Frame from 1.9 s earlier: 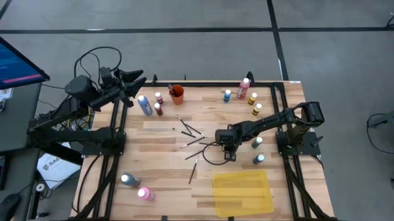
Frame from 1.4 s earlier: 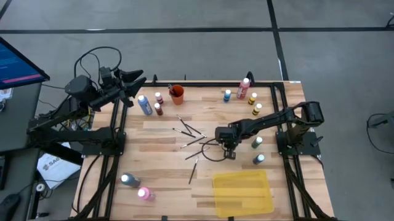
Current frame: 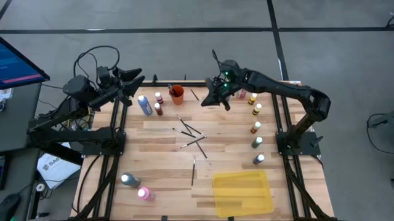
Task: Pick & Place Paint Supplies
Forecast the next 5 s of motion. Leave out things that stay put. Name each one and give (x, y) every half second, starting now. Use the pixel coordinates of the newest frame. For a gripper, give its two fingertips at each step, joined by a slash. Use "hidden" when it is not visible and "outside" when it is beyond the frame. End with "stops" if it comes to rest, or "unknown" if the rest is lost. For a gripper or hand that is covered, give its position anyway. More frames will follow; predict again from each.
thin black paintbrush: (198, 99) (184, 100) (179, 97) (178, 96) (179, 97) (179, 97) (178, 96) (177, 96) (175, 94) stops
robot's left gripper: (141, 70)/(144, 76) (133, 68)/(135, 75) (128, 68)/(130, 74) (128, 68)/(130, 74) (128, 67)/(130, 74) (128, 67)/(130, 74) (128, 67)/(130, 74) (128, 67)/(129, 74) (128, 67)/(130, 74) (128, 67)/(130, 75) (132, 68)/(135, 75)
robot's right gripper: (201, 105)/(201, 105) (183, 105)/(183, 105) (176, 100)/(176, 100) (182, 98)/(182, 98) (183, 100)/(183, 100) (180, 101)/(180, 101) (179, 100)/(179, 100) (178, 99)/(179, 100) (175, 96)/(177, 98) (208, 129)/(210, 127) (205, 135)/(209, 131)

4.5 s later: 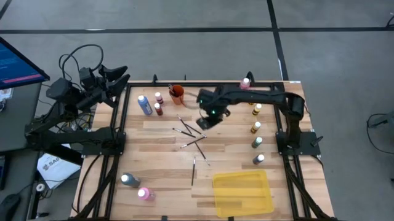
thin black paintbrush: (196, 130) (196, 130) (196, 130) (196, 130) (196, 130) (196, 130) (196, 130) (198, 125) (189, 112) (184, 101) (181, 101)
robot's right gripper: (208, 129)/(210, 127) (205, 135)/(209, 131) (207, 139)/(210, 134) (207, 141)/(210, 136) (206, 139)/(208, 134) (208, 140)/(210, 136) (209, 139)/(209, 139) (210, 138)/(210, 138) (193, 129)/(193, 129) (185, 105)/(185, 105) (181, 106)/(181, 106)

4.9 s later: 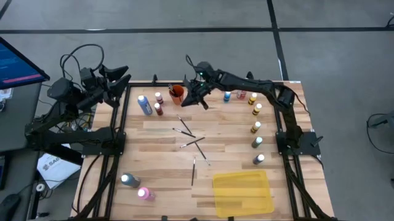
thin black paintbrush: (182, 102) (179, 99) (178, 97) (175, 94) stops
robot's right gripper: (181, 106)/(181, 106) (179, 104)/(179, 104) (178, 100)/(178, 100) (175, 97)/(177, 99) (176, 113)/(177, 113) (207, 147)/(209, 146) (209, 156)/(213, 153) (210, 165)/(214, 162) (208, 165)/(212, 162) (210, 167)/(213, 165) (212, 166)/(212, 166)

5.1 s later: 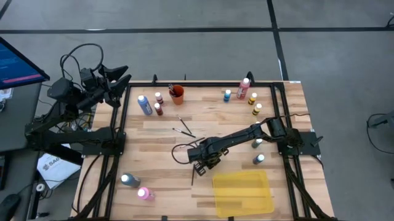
thin black paintbrush: (203, 153) (204, 152) (205, 151) (206, 150) (216, 153) (227, 158) (234, 161) stops
robot's right gripper: (212, 166)/(212, 166) (213, 167)/(213, 167) (202, 144)/(202, 144) (201, 124)/(201, 124) (219, 137)/(224, 135) (223, 143)/(229, 141) (233, 152)/(240, 152) (236, 155)/(242, 155) (239, 155)/(245, 155) (240, 157)/(246, 157) (238, 155)/(243, 155)

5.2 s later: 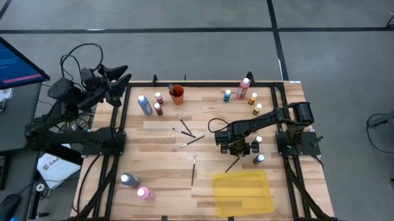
small dark blue paint bottle: (259, 160) (259, 160) (259, 160) (259, 160) (259, 161) (260, 161) (262, 161) (264, 163) (267, 163) (271, 163) (274, 163)
robot's right gripper: (238, 153)/(243, 153) (233, 145)/(238, 145) (240, 154)/(245, 155) (241, 153)/(245, 154) (240, 153)/(244, 154) (242, 151)/(244, 151) (244, 154)/(248, 155) (239, 152)/(243, 153) (236, 148)/(240, 148) (241, 156)/(244, 157) (238, 151)/(241, 152)

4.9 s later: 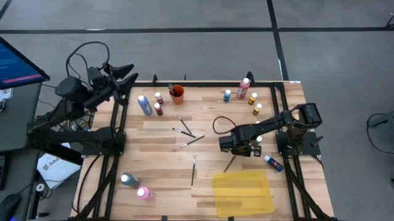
robot's left gripper: (135, 65)/(138, 73) (136, 65)/(140, 73) (136, 65)/(139, 73) (136, 65)/(139, 73) (135, 65)/(139, 73) (136, 65)/(139, 73) (135, 65)/(139, 73) (131, 64)/(134, 72) (126, 64)/(130, 72) stops
robot's right gripper: (239, 153)/(242, 153) (233, 146)/(237, 147) (230, 145)/(233, 145) (232, 149)/(235, 149) (232, 150)/(233, 151) (229, 145)/(229, 145) (213, 116)/(213, 116) (191, 71)/(191, 71) (181, 66)/(181, 66) (176, 75)/(176, 75) (174, 81)/(179, 78)

